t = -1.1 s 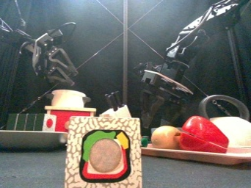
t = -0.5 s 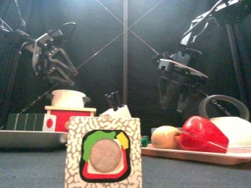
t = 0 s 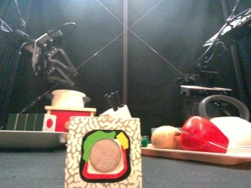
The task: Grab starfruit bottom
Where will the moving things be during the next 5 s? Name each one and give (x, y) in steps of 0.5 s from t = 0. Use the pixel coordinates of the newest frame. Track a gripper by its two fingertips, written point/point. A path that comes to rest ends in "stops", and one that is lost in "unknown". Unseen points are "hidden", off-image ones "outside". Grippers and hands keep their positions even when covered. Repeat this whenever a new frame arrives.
right gripper: (190, 126)/(206, 127) (192, 131)/(209, 131) (194, 135)/(211, 136) (195, 137)/(212, 138) (196, 138)/(212, 139) (195, 138)/(211, 140) (194, 138)/(210, 140) (193, 138)/(209, 141) (192, 133)/(208, 136) (194, 134)/(209, 138) (194, 137)/(207, 139)

